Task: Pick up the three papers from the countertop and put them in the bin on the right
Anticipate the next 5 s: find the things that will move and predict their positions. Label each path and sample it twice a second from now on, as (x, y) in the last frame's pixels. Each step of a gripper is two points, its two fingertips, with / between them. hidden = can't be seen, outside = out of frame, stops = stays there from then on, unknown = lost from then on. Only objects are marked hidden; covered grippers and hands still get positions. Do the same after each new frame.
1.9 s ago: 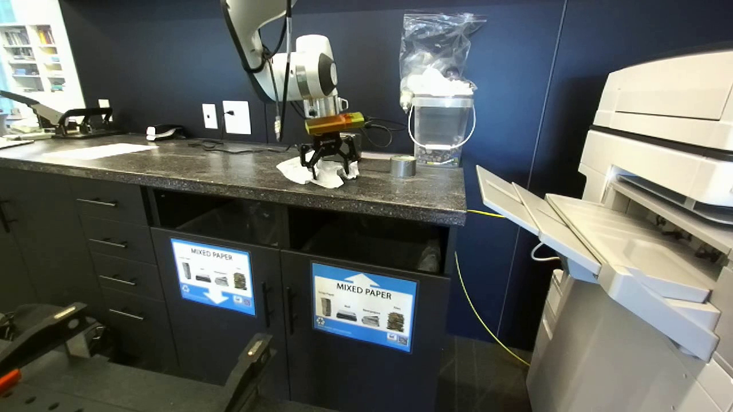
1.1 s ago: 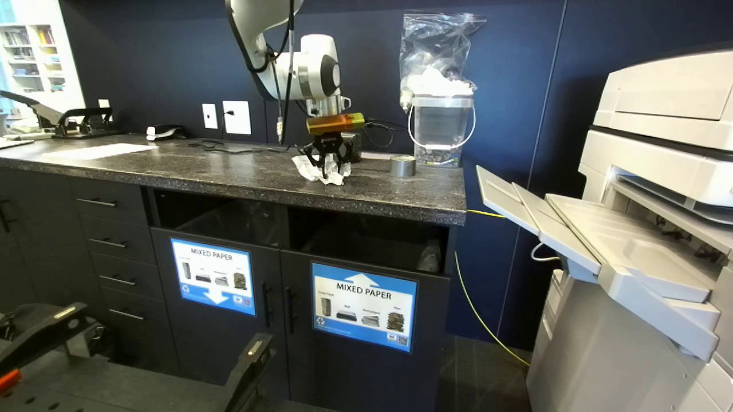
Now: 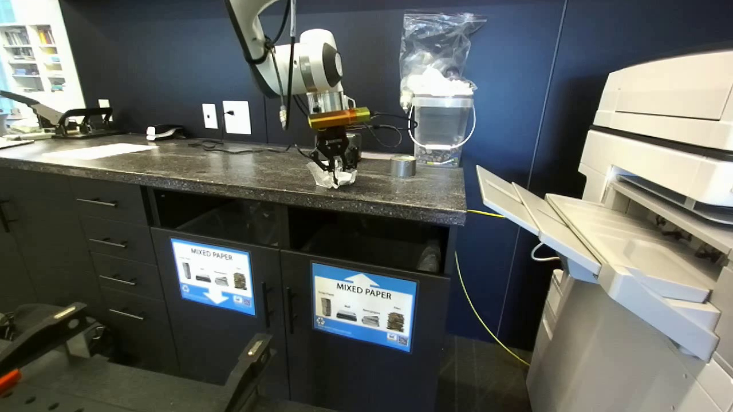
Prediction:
crumpled white paper: (332, 174) (329, 184) (317, 195) (293, 218) (278, 232) (280, 242) (291, 253) hidden hidden hidden (325, 248)
gripper: (342, 183)/(339, 184) (340, 192)/(336, 193) (328, 202)/(325, 202) (307, 223)/(302, 224) (289, 236)/(284, 236) (291, 239)/(286, 239) (302, 241)/(298, 241) (300, 260)/(296, 260) (312, 262)/(308, 261) (334, 252)/(331, 251) (343, 235)/(340, 235)

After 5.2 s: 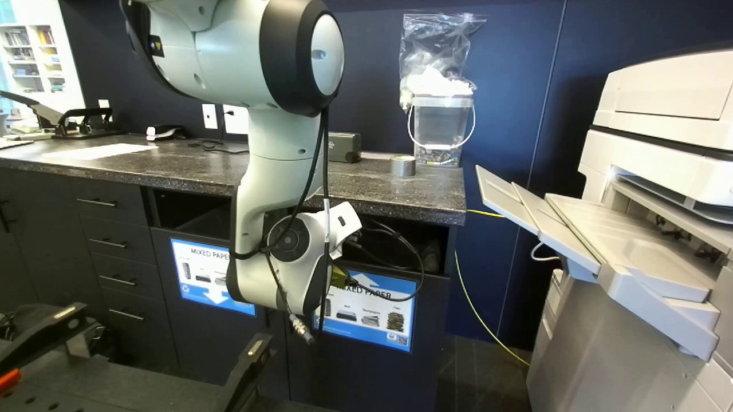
gripper: (343, 231)/(340, 230) (343, 231)/(340, 230) (343, 233)/(340, 233) (344, 236)/(342, 235) (344, 237)/(341, 236) (345, 242)/(337, 239) (346, 248)/(323, 238) (333, 251)/(306, 241) (343, 255)/(315, 250) (344, 255)/(316, 252) (358, 237)/(328, 233)

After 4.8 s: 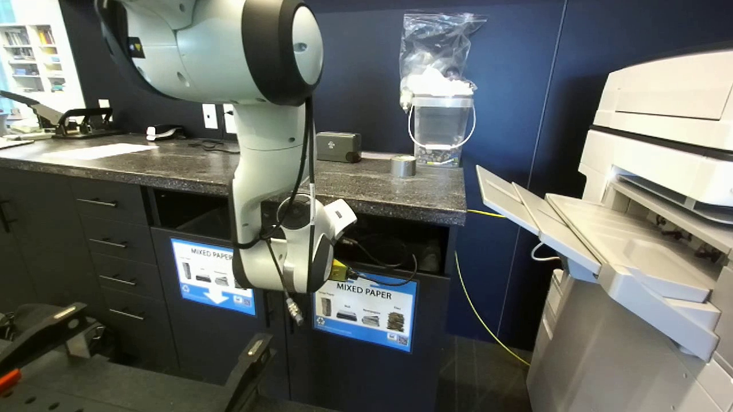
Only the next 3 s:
gripper: (349, 247)/(320, 244) (362, 237)/(331, 233) (351, 232)/(317, 231) (363, 185)/(323, 191) (364, 109)/(318, 120) (348, 28)/(284, 42) (292, 17)/(223, 19)

